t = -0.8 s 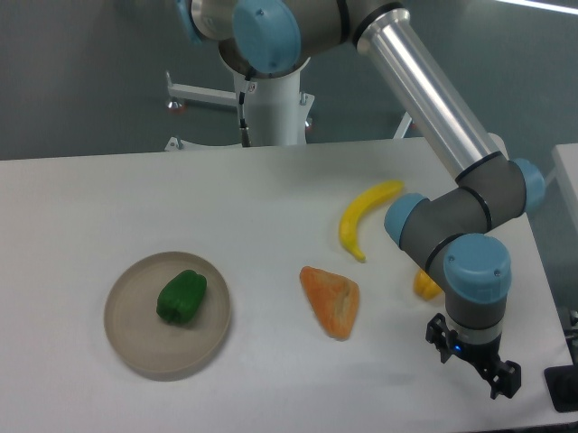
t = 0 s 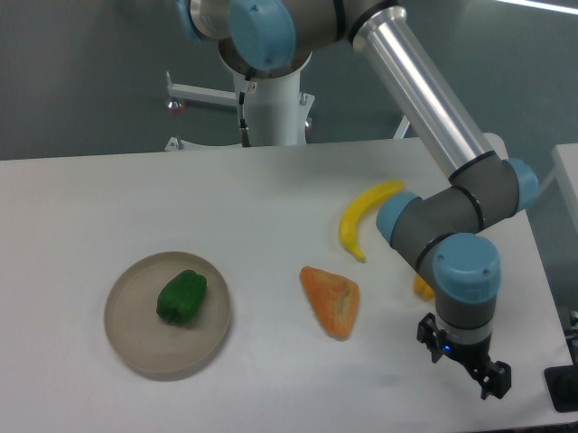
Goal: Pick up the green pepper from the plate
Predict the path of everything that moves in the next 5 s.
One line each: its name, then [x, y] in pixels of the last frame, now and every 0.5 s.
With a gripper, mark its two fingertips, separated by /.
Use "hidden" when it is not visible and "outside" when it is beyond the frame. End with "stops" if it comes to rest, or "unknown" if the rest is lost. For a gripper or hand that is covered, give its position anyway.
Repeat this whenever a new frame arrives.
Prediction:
green pepper: [182, 297] [182, 297] [182, 297] [182, 297] [182, 297] [182, 297] [182, 297] [182, 297] [184, 299] [187, 303] [241, 289]
gripper: [491, 397]/[443, 362] [448, 365]/[400, 334] [371, 313]/[322, 290] [287, 291]/[241, 270] [231, 292]/[186, 272] [216, 292]/[173, 271] [207, 297]/[165, 275] [207, 298]/[165, 276] [195, 296]/[175, 286] [196, 301]/[178, 290] [288, 275]/[269, 263]

